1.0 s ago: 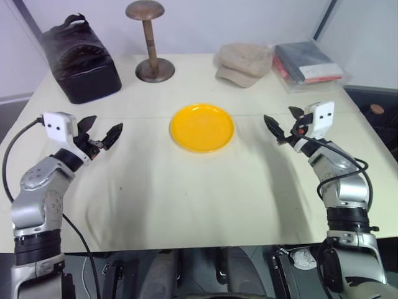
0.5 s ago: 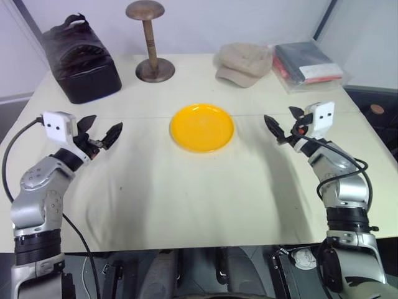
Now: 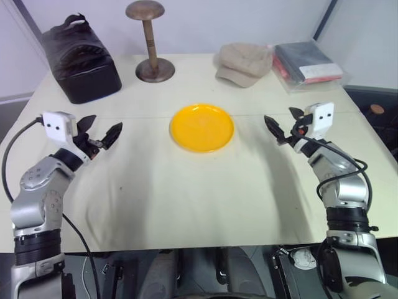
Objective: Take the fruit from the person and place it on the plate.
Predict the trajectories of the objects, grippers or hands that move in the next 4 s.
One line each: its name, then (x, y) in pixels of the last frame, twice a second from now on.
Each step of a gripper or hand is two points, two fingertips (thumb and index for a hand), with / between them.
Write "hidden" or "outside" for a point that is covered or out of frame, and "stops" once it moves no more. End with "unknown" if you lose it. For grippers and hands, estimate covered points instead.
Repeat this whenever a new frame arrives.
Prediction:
yellow star fruit: hidden hidden (232, 44) (152, 75) (146, 74) (147, 77) (149, 77) (185, 97) (199, 113)
left gripper: (96, 115)/(122, 122) (96, 115)/(122, 122) (95, 116)/(121, 123) (99, 112)/(124, 120) (116, 86)/(139, 97) (136, 78)/(155, 89) (142, 78)/(157, 87) (179, 94)/(188, 107) (192, 106)/(201, 124)
right gripper: (264, 115)/(289, 107) (264, 114)/(289, 106) (261, 114)/(285, 107) (250, 114)/(270, 104) (239, 119)/(256, 106) (240, 119)/(259, 106) (242, 117)/(262, 105) (240, 119)/(259, 107) (240, 121)/(262, 110)
person's hand: outside outside (242, 29)/(216, 25) (157, 65)/(130, 54) (151, 64)/(124, 53) (148, 68)/(127, 57) (152, 54)/(144, 45) outside outside

